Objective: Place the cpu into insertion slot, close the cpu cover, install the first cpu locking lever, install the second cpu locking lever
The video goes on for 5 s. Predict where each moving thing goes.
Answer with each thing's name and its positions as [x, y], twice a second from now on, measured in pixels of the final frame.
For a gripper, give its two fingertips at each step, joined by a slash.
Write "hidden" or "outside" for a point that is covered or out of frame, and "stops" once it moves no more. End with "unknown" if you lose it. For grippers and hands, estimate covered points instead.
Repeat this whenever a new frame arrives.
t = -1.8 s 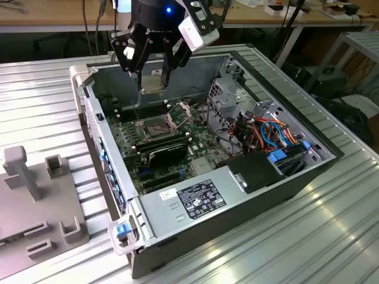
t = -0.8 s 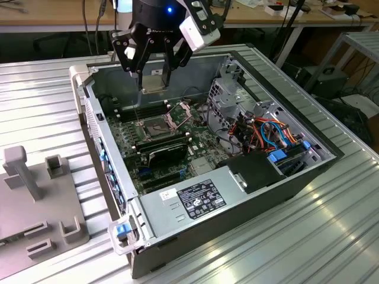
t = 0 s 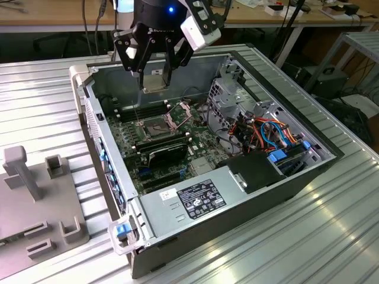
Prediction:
square silver CPU chip: [154, 83] [154, 83] [155, 82] [155, 81] [156, 81] [157, 80] [158, 80] [159, 79] [159, 78] stops
gripper: [164, 84]/[142, 86] [165, 83]/[142, 85] [165, 82]/[143, 84] [166, 81]/[143, 84] [166, 81]/[144, 84] [166, 81]/[144, 84] [167, 81]/[145, 84] [168, 80]/[146, 82] [169, 79]/[148, 81] stops

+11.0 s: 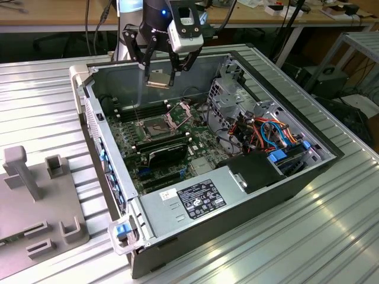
gripper: [170, 83]/[148, 79] [170, 84]/[149, 79] [170, 85]/[150, 79] [170, 85]/[150, 78] [169, 85]/[149, 79] [169, 85]/[149, 79] [169, 86]/[149, 80] [169, 88]/[150, 80] [168, 90]/[150, 81] [168, 92]/[151, 82] [168, 93]/[152, 83]

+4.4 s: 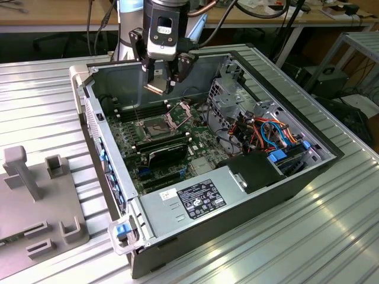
gripper: [168, 91]/[151, 82] [168, 93]/[151, 83] [167, 94]/[152, 84] [167, 95]/[153, 84] [166, 95]/[152, 84] [165, 93]/[152, 83] [165, 94]/[153, 83] [165, 96]/[154, 84] [164, 96]/[155, 85] stops

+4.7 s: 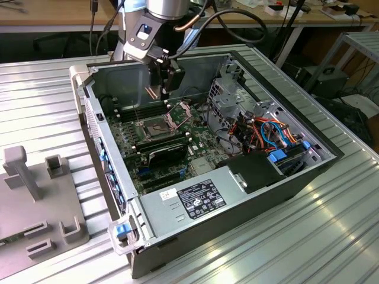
square silver CPU chip: [158, 91] [158, 92] [158, 93] [158, 94] [158, 96] [158, 98] [158, 99] [157, 102] [157, 103] [156, 106] [156, 108]
gripper: [164, 98]/[155, 86] [164, 99]/[156, 87] [163, 100]/[156, 88] [163, 102]/[156, 90] [163, 103]/[156, 91] [163, 105]/[156, 93] [162, 106]/[155, 95] [161, 108]/[155, 96] [161, 110]/[154, 98] [160, 113]/[154, 101] [160, 115]/[154, 103]

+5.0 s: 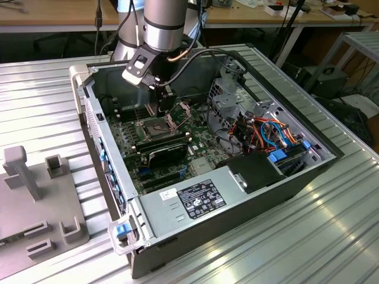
square silver CPU chip: [156, 108] [156, 108] [157, 109] [156, 112] [156, 114] [156, 116] [156, 119] [156, 121] stops
gripper: [160, 115]/[154, 103] [160, 115]/[154, 103] [160, 116]/[154, 104] [160, 117]/[154, 106] [160, 120]/[153, 109] [159, 122]/[153, 111] [160, 124]/[153, 113] [160, 126]/[153, 114] stops

